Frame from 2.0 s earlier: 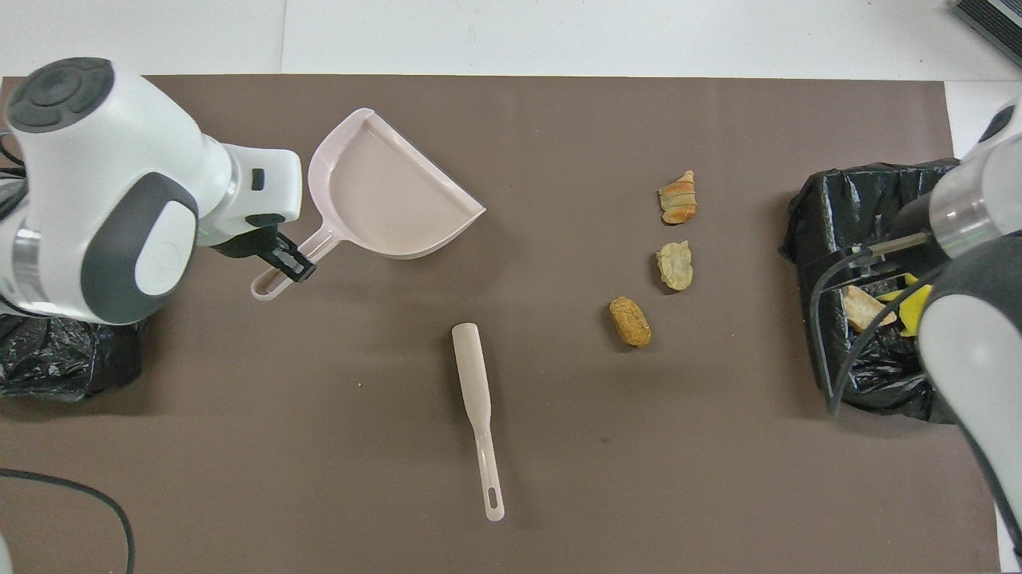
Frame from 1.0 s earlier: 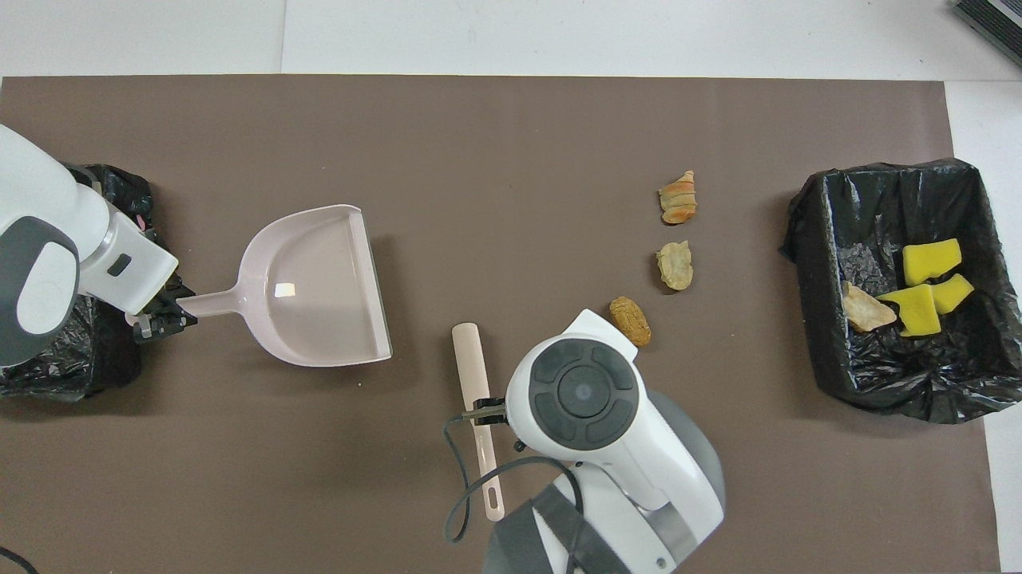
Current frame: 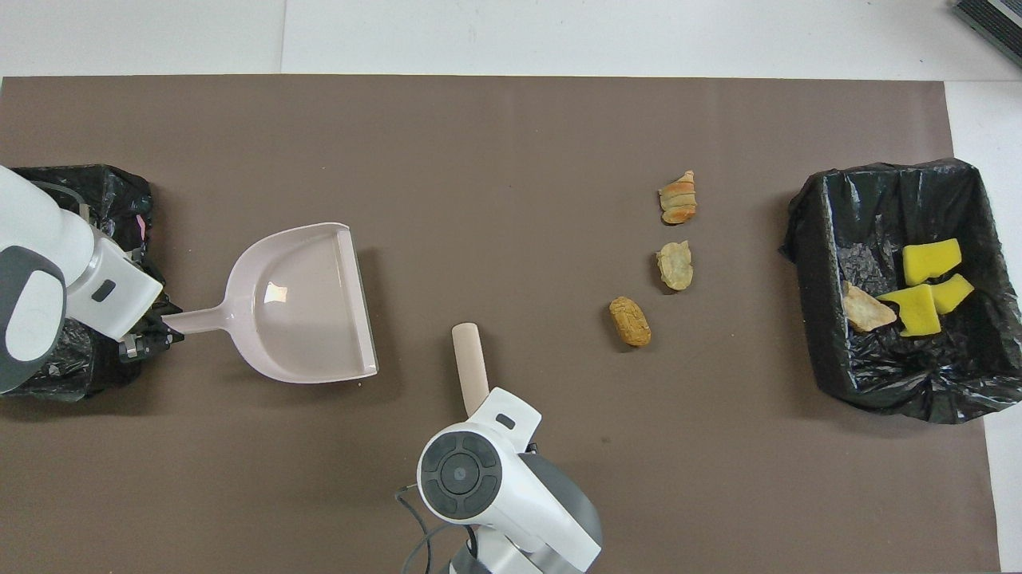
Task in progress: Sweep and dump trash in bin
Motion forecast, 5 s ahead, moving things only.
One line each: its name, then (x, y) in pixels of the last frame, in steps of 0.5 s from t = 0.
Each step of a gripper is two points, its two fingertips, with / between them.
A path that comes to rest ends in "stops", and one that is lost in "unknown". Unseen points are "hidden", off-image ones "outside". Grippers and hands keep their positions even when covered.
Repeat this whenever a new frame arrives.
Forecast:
pale pink dustpan: (275, 306) (276, 298) (276, 298) (340, 302) (399, 305) (444, 305) (465, 307) (471, 309) stops
beige hand brush: (477, 419) (477, 419) (500, 412) (611, 330) (702, 265) (729, 254) (697, 271) (653, 288) (586, 304) (562, 306) (642, 310)
striped pastry piece: (679, 198) (679, 198) (679, 198) (679, 198) (678, 199) (676, 203) (639, 222) (600, 237) (541, 247) (492, 263) (488, 272)
pale yellow food piece: (675, 265) (675, 265) (675, 265) (675, 265) (675, 265) (675, 265) (659, 277) (627, 291) (590, 291) (575, 290) (572, 290)
golden brown nugget: (629, 322) (629, 322) (629, 322) (629, 322) (629, 322) (629, 322) (629, 322) (619, 327) hidden hidden (613, 340)
robot's left gripper: (172, 336)/(170, 314) (173, 328)/(171, 306) (173, 327)/(171, 305) (216, 332)/(212, 312) (330, 349)/(322, 330) (394, 362)/(380, 346) (419, 372)/(404, 358) stops
robot's right gripper: (511, 457)/(470, 468) (500, 460)/(474, 466) (517, 456)/(500, 459) (629, 391)/(609, 392) (733, 299)/(715, 302) (778, 267)/(763, 275) (712, 302)/(698, 310) (677, 318)/(663, 324) (613, 340)/(599, 345) (555, 349)/(540, 354) (655, 356)/(638, 354)

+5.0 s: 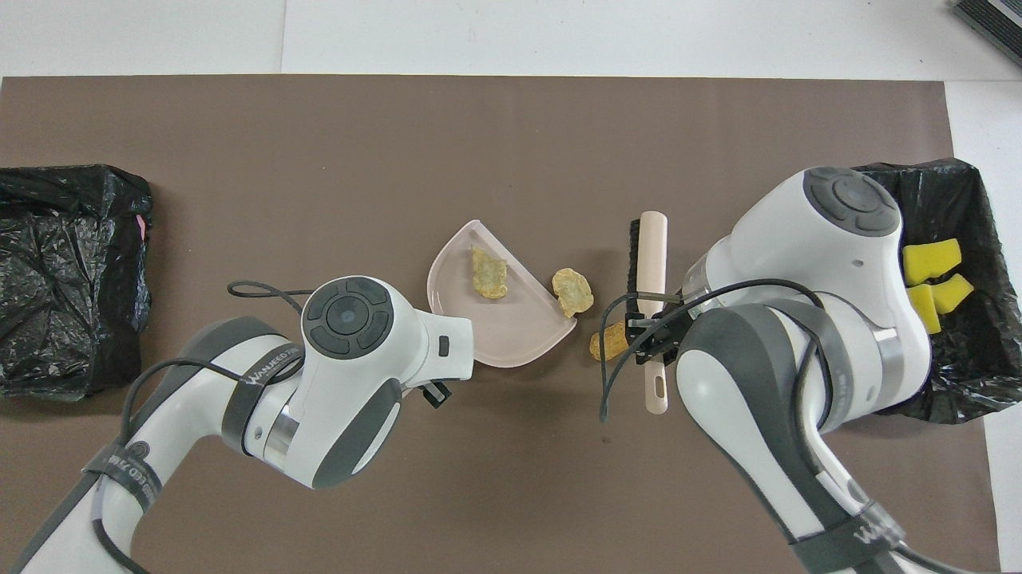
pale pink dustpan: (474, 311) (479, 347) (481, 348) (479, 346) (479, 337) (481, 333) (480, 333) (465, 326) (444, 311) (407, 281) (326, 253)
beige hand brush: (652, 311) (669, 392) (622, 408) (573, 399) (545, 386) (629, 320) (582, 337) (567, 360) (585, 375) (576, 403) (541, 438)
striped pastry piece: (489, 273) (505, 314) (509, 314) (495, 308) (472, 302) (470, 304) (462, 307) (451, 307) (433, 297) (389, 273) (301, 248)
pale yellow food piece: (572, 290) (570, 292) (570, 292) (545, 284) (548, 285) (548, 285) (512, 297) (490, 298) (476, 277) (432, 246) (345, 212)
golden brown nugget: (613, 340) (613, 340) (602, 335) (521, 336) (466, 350) (465, 348) (466, 350) (466, 350) (453, 338) (414, 310) (333, 280)
robot's left gripper: (424, 376)/(410, 361) (406, 396)/(397, 377) (407, 393)/(399, 374) (407, 392)/(399, 373) (410, 388)/(400, 370) (412, 387)/(400, 370) (411, 387)/(400, 370) (405, 384)/(393, 368) (391, 373)/(377, 359) (363, 356)/(347, 343) (278, 328)/(259, 318)
robot's right gripper: (658, 359)/(641, 357) (661, 438)/(644, 431) (622, 454)/(605, 451) (593, 436)/(577, 441) (564, 439)/(548, 446) (657, 359)/(641, 366) (624, 348)/(611, 357) (589, 402)/(575, 413) (620, 416)/(603, 424) (610, 441)/(592, 443) (537, 496)/(519, 497)

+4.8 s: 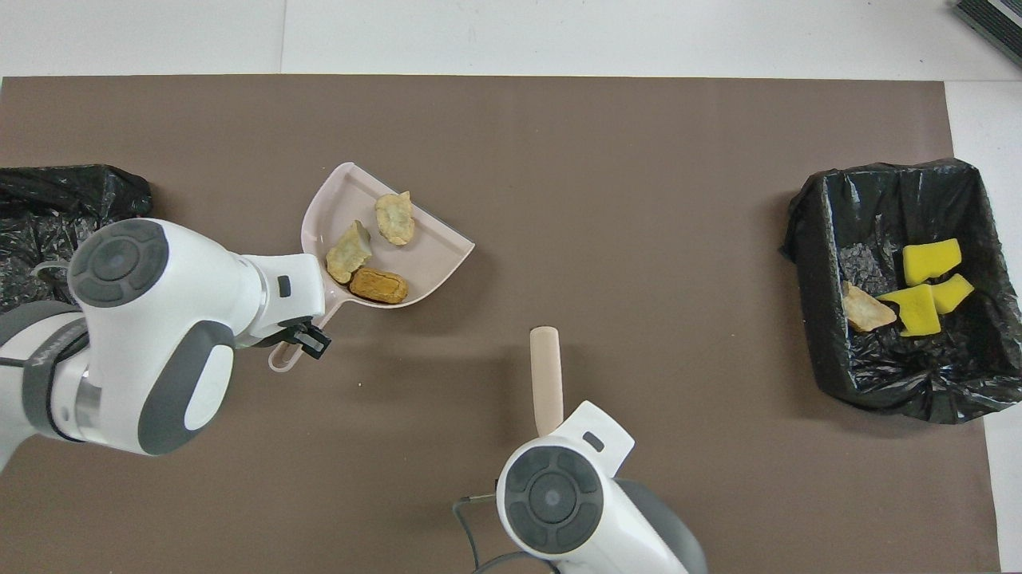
pale pink dustpan: (374, 255) (239, 250) (95, 252) (0, 286) (0, 299) (0, 297) (0, 299) (0, 277) (41, 236) (198, 214) (364, 203)
beige hand brush: (552, 432) (519, 449) (492, 461) stops
striped pastry piece: (348, 250) (213, 243) (67, 244) hidden hidden hidden (67, 196) (67, 195) hidden hidden (67, 195)
pale yellow food piece: (394, 218) (254, 199) (102, 192) hidden hidden (0, 238) (0, 237) hidden hidden hidden (0, 236)
golden brown nugget: (378, 285) (250, 270) (108, 266) (0, 300) hidden hidden (75, 252) (75, 240) hidden hidden (75, 231)
robot's left gripper: (316, 334)/(299, 322) (196, 320)/(174, 313) (40, 337)/(16, 332) outside outside outside outside outside outside (92, 316)/(65, 306) (359, 289)/(334, 286)
robot's right gripper: (565, 483)/(546, 484) (511, 504)/(494, 505) (507, 504)/(484, 506) (541, 483)/(475, 488) (639, 422)/(566, 435) (811, 319)/(739, 349) (933, 284)/(854, 310) (953, 274)/(870, 289) (983, 270)/(898, 281) (977, 270)/(891, 276) (971, 273)/(884, 274)

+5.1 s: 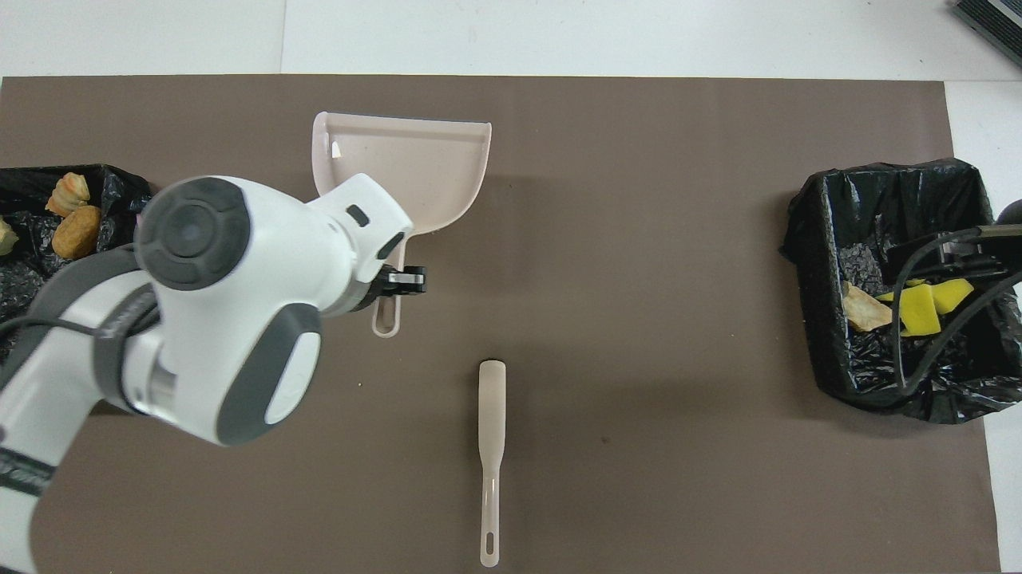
pale pink dustpan: (401, 201) (482, 230) (505, 238) (505, 244) stops
robot's left gripper: (398, 284)/(374, 283) (487, 300)/(466, 300) (503, 314)/(483, 312) (508, 317)/(488, 316) (511, 310)/(469, 310) (453, 292)/(390, 299) (322, 277)/(255, 293) (207, 285)/(137, 299) (136, 276)/(55, 285) (86, 281)/outside (86, 272)/outside

